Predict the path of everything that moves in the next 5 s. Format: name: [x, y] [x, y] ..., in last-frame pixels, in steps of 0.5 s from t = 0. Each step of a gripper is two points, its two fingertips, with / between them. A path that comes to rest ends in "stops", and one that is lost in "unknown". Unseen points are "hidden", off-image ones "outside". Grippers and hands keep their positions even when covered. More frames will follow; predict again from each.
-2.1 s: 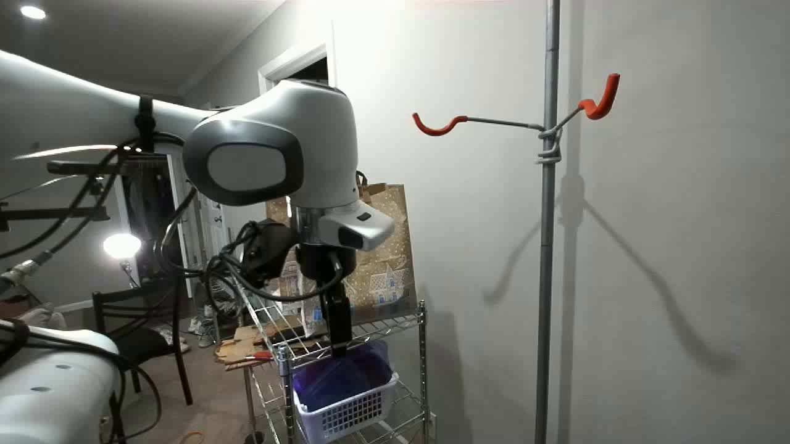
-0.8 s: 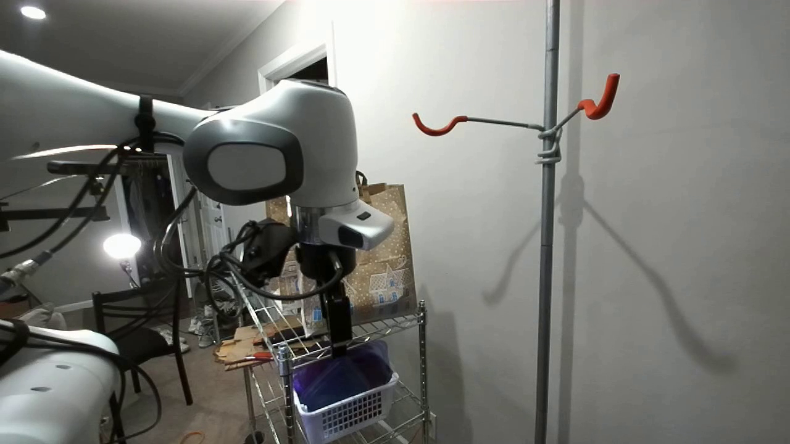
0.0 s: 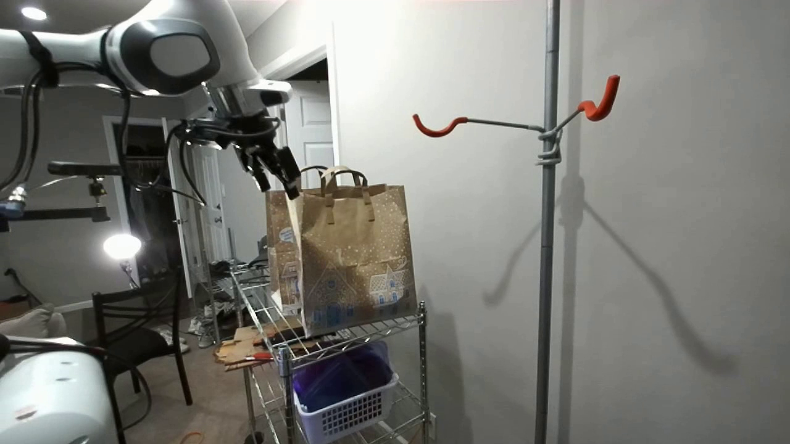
gripper: [294, 197]/[268, 190] [313, 172]/[287, 169] [338, 171]/[315, 169] [342, 170]/[324, 163] [343, 175]/[331, 164] [333, 178]/[323, 165] [344, 179]/[334, 172] [346, 171]/[343, 169] [351, 175]/[351, 174] [351, 180]/[346, 176] [342, 170]/[331, 164]

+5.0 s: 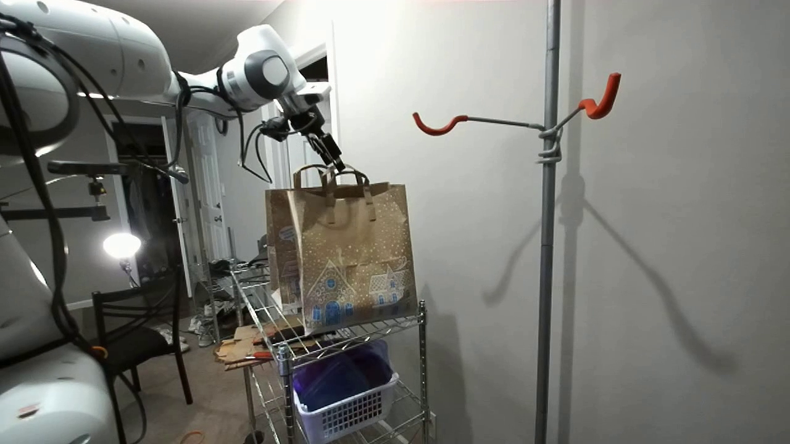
gripper: [342, 170]/[331, 164] [332, 168]/[321, 168] [347, 172]/[336, 170] [356, 172]/[345, 160] [354, 183]/[346, 167] [345, 182]/[338, 164] [336, 178]/[328, 160] [336, 181]/[328, 163] [347, 181]/[339, 163] [340, 176]/[331, 158] [339, 190]/[329, 174]

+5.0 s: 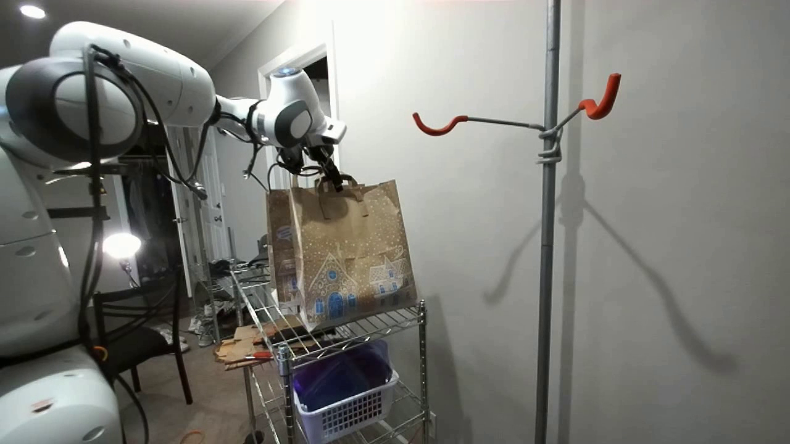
gripper: [339, 190]/[329, 174] [337, 186]/[326, 171] [333, 182]/[322, 166] [333, 187]/[320, 172] [336, 192]/[322, 180] [330, 188]/[317, 175] [335, 168]/[326, 159] [337, 160]/[334, 158] [330, 169]/[322, 163] [316, 164]/[300, 156] [322, 172]/[305, 168]

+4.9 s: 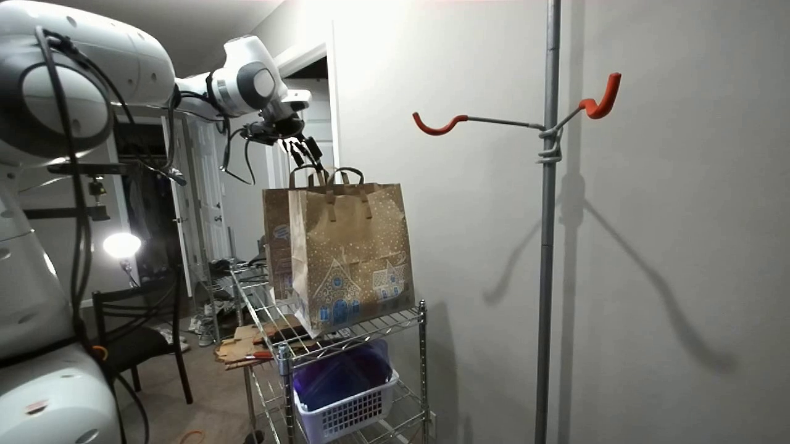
brown paper bag with blue and white houses: [349, 255] [349, 255] [349, 256] [349, 257] [349, 258] [349, 258] [348, 258] [346, 252] [344, 245] [319, 225] [291, 204]
gripper: [320, 170]/[303, 165] [331, 177]/[314, 175] [346, 170]/[331, 173] [345, 166]/[333, 174] [348, 161]/[338, 174] [353, 165]/[344, 178] [347, 184]/[341, 188] [341, 186]/[341, 187] [342, 176]/[342, 177] [326, 146]/[326, 146] [292, 122]/[292, 122]

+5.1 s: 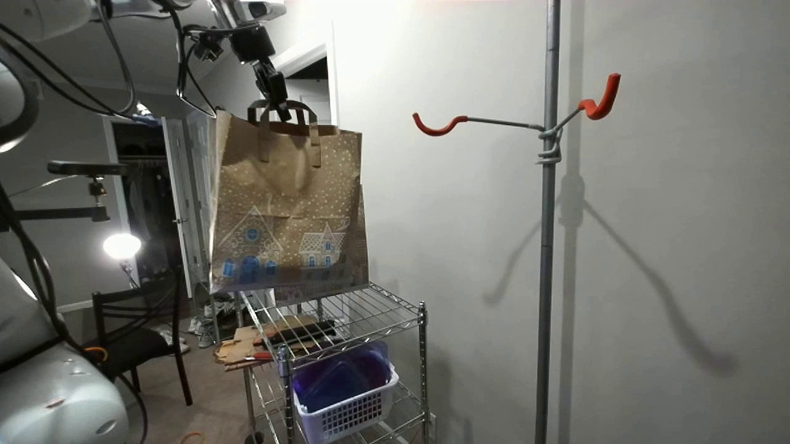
brown paper bag with blue and white houses: [288, 201] [285, 201] [300, 205] [311, 215] [326, 216] [372, 225] [429, 225] [506, 212] [582, 214] [609, 216] [621, 215]
gripper: [289, 120]/[288, 120] [283, 108]/[283, 108] [301, 108]/[301, 108] [315, 111]/[315, 111] [334, 106]/[335, 105] [374, 90]/[374, 89] [423, 77]/[424, 76] [479, 50]/[479, 49] [554, 39]/[553, 38] [599, 56]/[598, 55] [593, 51]/[592, 51]

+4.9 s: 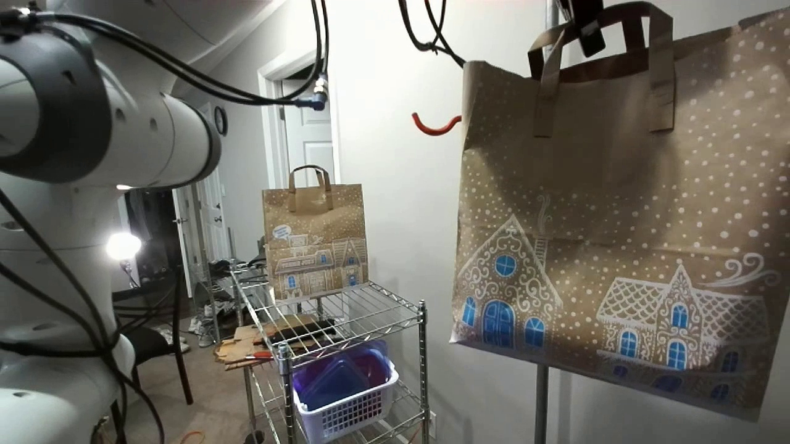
brown paper bag with blue and white houses: [622, 217] [619, 210] [615, 209] [608, 218] [611, 216] [627, 208] [636, 207] [639, 212] [646, 214] [642, 208] [639, 205]
gripper: [598, 53]/[597, 52] [587, 56]/[586, 56] [581, 73]/[580, 72] [576, 86]/[575, 86] [580, 86]/[579, 85] [593, 53]/[592, 53] [603, 62]/[602, 62] [608, 71]/[607, 71] [609, 74]/[607, 75] [604, 76]/[602, 77] [607, 70]/[605, 71]

